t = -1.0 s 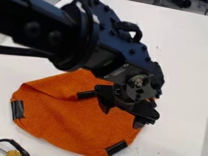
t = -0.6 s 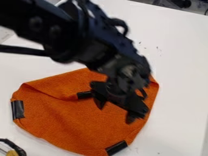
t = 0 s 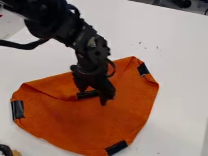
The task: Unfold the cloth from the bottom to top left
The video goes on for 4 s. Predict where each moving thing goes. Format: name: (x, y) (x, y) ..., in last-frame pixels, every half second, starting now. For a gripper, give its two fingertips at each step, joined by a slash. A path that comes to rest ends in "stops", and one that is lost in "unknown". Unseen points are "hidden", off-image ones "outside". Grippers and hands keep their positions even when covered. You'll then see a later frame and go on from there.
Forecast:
orange cloth: (88, 108) (88, 108) (88, 108) (88, 107) (87, 101) (85, 95) (85, 88) (85, 85) (85, 85)
black robot gripper: (82, 92)/(103, 106) (80, 91)/(97, 102) (84, 88)/(94, 94) (86, 82)/(89, 84) (79, 67)/(82, 69) (72, 52)/(76, 55) (68, 39)/(77, 47) (65, 32)/(78, 41) (63, 27)/(77, 37)

